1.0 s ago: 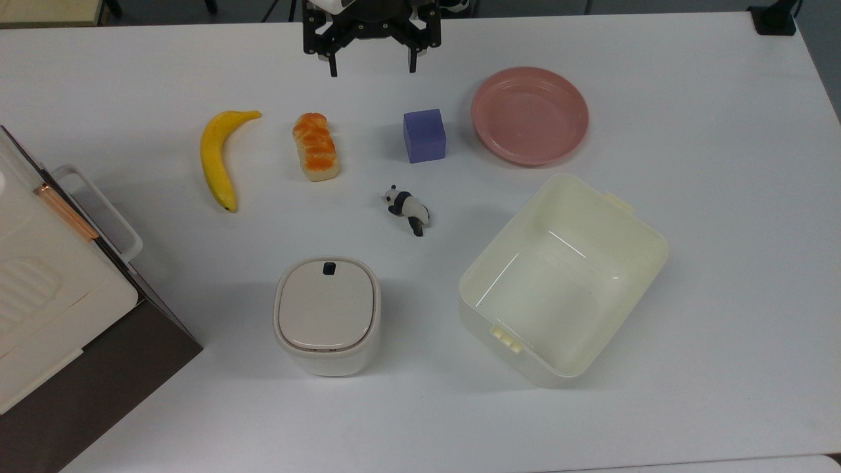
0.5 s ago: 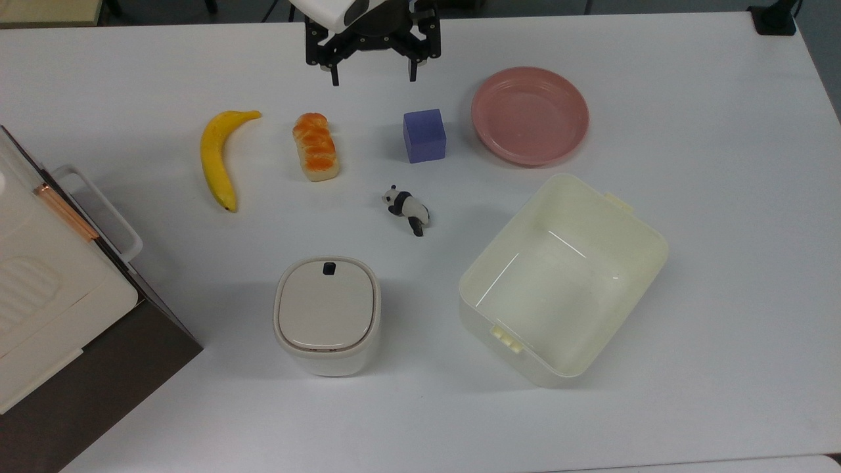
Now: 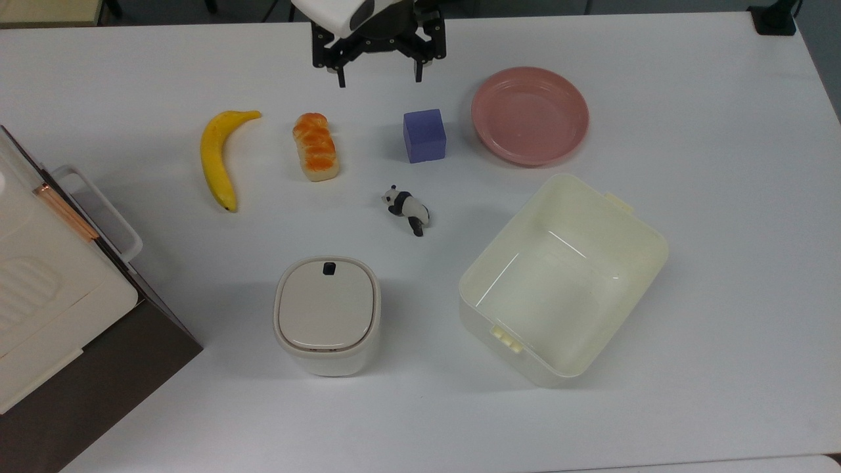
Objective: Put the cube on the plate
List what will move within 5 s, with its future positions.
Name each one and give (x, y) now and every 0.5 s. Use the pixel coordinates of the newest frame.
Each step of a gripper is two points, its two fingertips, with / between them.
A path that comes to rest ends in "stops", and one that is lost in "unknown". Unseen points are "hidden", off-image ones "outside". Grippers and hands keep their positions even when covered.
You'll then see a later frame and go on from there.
purple cube: (424, 135) (424, 135) (424, 135) (424, 135) (424, 135) (425, 136) (449, 122) (503, 101) (539, 100) (546, 115) (547, 117)
gripper: (345, 80)/(413, 76) (377, 97)/(439, 90) (394, 113)/(451, 103) (402, 127)/(455, 117) (403, 131)/(453, 121) (413, 136)/(442, 130) (431, 125)/(460, 117) (492, 99)/(519, 89) (531, 99)/(558, 88) (524, 103)/(573, 86) (450, 112)/(510, 106)

